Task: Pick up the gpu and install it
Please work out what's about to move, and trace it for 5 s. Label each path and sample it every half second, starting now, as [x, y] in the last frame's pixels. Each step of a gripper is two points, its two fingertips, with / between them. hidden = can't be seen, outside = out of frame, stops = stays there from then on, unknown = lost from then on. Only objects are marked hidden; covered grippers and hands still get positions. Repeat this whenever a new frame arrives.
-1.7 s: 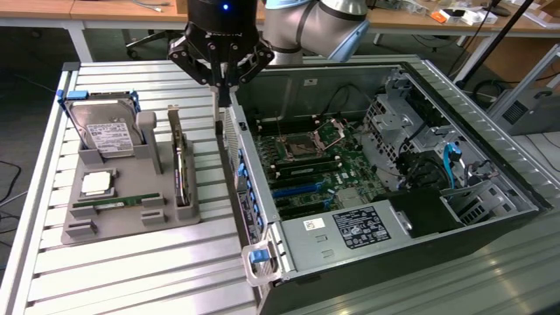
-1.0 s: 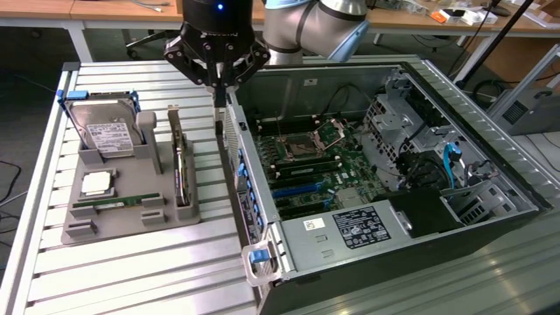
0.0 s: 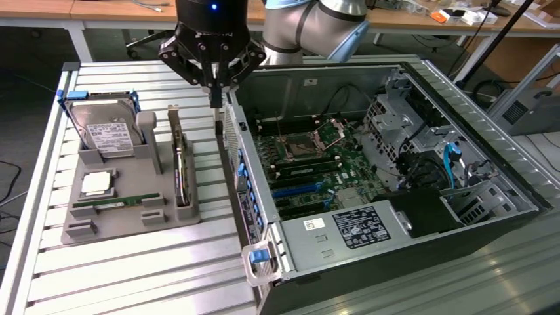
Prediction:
gripper: [216, 103]/[216, 103] [214, 103]/[214, 103] [212, 103]/[212, 103] [210, 103]/[210, 103] [208, 103]/[208, 103] [206, 103]/[206, 103] [203, 104]/[202, 104] [199, 104]/[199, 104] [198, 104]/[197, 104] stops

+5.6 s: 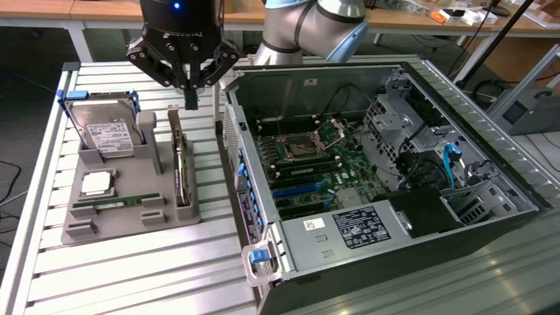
gripper: [192, 104]/[191, 104] [189, 105]/[189, 105] [188, 105]/[187, 105] [186, 105]/[186, 105] [185, 105]/[184, 105] [183, 105]/[183, 105] [182, 105]/[181, 105] [180, 105]/[179, 105] [177, 106]/[176, 106] stops

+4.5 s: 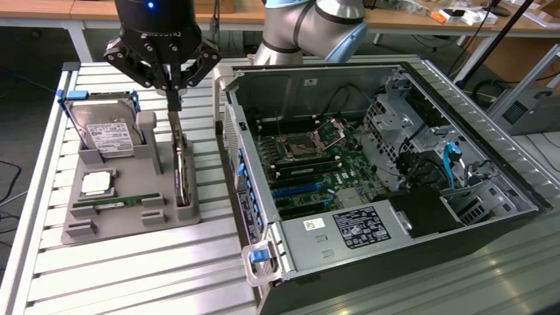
gripper: [175, 106]/[175, 106] [175, 106]/[175, 106] [175, 106]/[175, 106] [180, 106]/[170, 106] [187, 105]/[163, 106] stops

